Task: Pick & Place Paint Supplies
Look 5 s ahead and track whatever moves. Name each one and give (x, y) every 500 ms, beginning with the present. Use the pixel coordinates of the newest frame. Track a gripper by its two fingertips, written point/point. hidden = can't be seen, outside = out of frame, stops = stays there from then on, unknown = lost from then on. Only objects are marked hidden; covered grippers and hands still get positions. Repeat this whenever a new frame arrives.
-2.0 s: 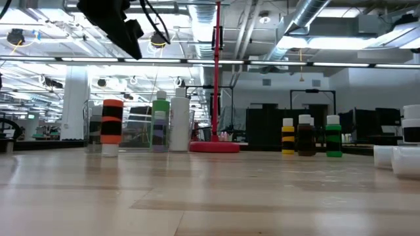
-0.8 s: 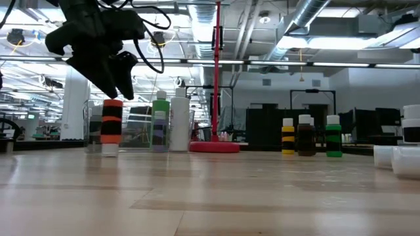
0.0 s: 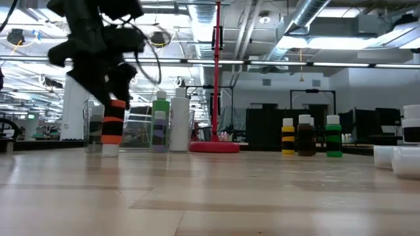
orange paint bottle: (113, 127) (112, 127) (119, 113) (150, 45) hidden hidden hidden hidden hidden hidden hidden
robot's left gripper: (127, 110)/(111, 110) (122, 116)/(109, 116) (121, 115)/(114, 115) (151, 43)/(152, 33) outside outside outside outside outside outside outside

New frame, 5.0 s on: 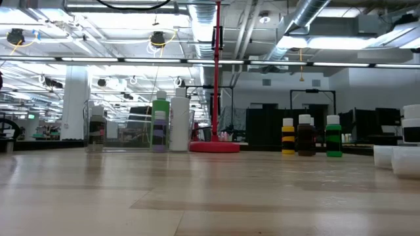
orange paint bottle: hidden hidden hidden (219, 50) (161, 102) (139, 127) (141, 127) (143, 128) (143, 128) (143, 128) (144, 122)
robot's left gripper: outside outside outside (188, 4)/outside (167, 8)/outside outside (147, 23)/outside (163, 67)/(150, 55) (162, 95)/(148, 87) (161, 103)/(148, 96) (159, 101)/(152, 97)
robot's right gripper: outside outside outside (214, 43)/(215, 55) (139, 94)/(145, 99) (133, 127)/(141, 128) (150, 84)/(159, 92) (218, 29)/(218, 47) (230, 42)/(227, 59) stops

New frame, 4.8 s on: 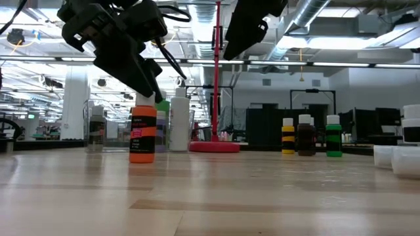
orange paint bottle: (143, 128) (145, 112) (156, 46) (148, 78) (141, 109) (140, 124) (140, 130) stops
robot's left gripper: (159, 101)/(151, 96) (160, 85)/(156, 80) (152, 29)/(155, 25) (141, 69)/(145, 69) (147, 94)/(151, 94) (143, 107)/(147, 107) (143, 109)/(147, 109) (142, 114)/(147, 114) (143, 112)/(151, 112) (147, 73)/(155, 68) (148, 48)/(154, 36)
robot's right gripper: (229, 42)/(227, 59) (232, 42)/(229, 59) (239, 41)/(235, 60) (237, 40)/(235, 59) (237, 40)/(236, 60) (237, 40)/(235, 60) (234, 42)/(234, 61) (234, 42)/(234, 61) (234, 42)/(234, 61) (264, 60)/(268, 75) (400, 103)/(389, 103)

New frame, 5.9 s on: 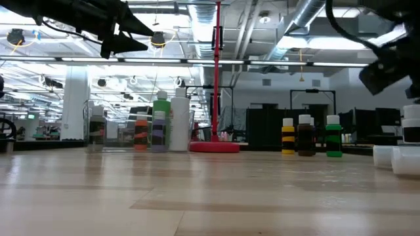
black paint bottle: (404, 157) (377, 129) (337, 90) (250, 56) (224, 50) (219, 47) (219, 47) (219, 48) (218, 38) (193, 53) (156, 78)
robot's left gripper: (148, 48)/(154, 35) (148, 48)/(154, 35) (157, 37)/(155, 16) (186, 34)/(179, 9) (203, 38)/(193, 12) (203, 51)/(192, 26) (209, 46)/(199, 21) (207, 44)/(200, 26) (206, 42)/(203, 31) (193, 42)/(194, 36) (144, 69)/(147, 67)
robot's right gripper: outside outside (371, 99)/(366, 106) (272, 63)/(272, 73) (243, 57)/(244, 68) (237, 53)/(239, 65) (238, 54)/(239, 66) (237, 54)/(238, 66) (237, 52)/(239, 66) outside/(262, 23) outside/(272, 22)

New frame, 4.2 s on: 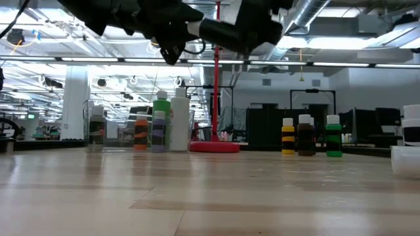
black paint bottle: (218, 34) (177, 66) (142, 86) (138, 105) (141, 119) (144, 124) (136, 125) (123, 123) (124, 128) stops
robot's left gripper: (207, 33)/(204, 23) (166, 56)/(169, 53) (135, 74)/(138, 72) (133, 94)/(137, 93) (138, 107)/(142, 107) (140, 110)/(145, 110) (130, 110)/(134, 110) (120, 109)/(124, 110) (122, 114)/(125, 115) (125, 114)/(130, 115) (125, 112)/(130, 115)
robot's right gripper: (239, 30)/(241, 52) outside/(270, 16) outside/(275, 25) outside/(277, 27) (281, 6)/(280, 34) (281, 6)/(280, 34) (281, 6)/(280, 34) (273, 2)/(273, 31) stops

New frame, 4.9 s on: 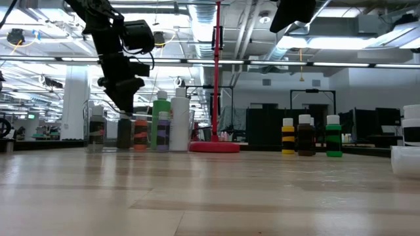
white paint bottle with black label: (412, 162) (412, 162) (412, 162) (412, 162) (412, 162) (403, 148) (379, 113) (263, 58) (222, 39) stops
robot's left gripper: (126, 112)/(130, 115) (129, 103)/(134, 105) (135, 53)/(140, 50) (139, 48)/(144, 44) (139, 48)/(145, 43) (140, 47)/(145, 43) (151, 31)/(153, 20) (167, 6)/outside (191, 23)/outside (207, 34)/(199, 10) (209, 32)/(202, 14)
robot's right gripper: (273, 2)/(273, 31) (286, 19)/(293, 44) outside outside outside outside outside (255, 56)/(257, 68) (236, 47)/(238, 59) stops

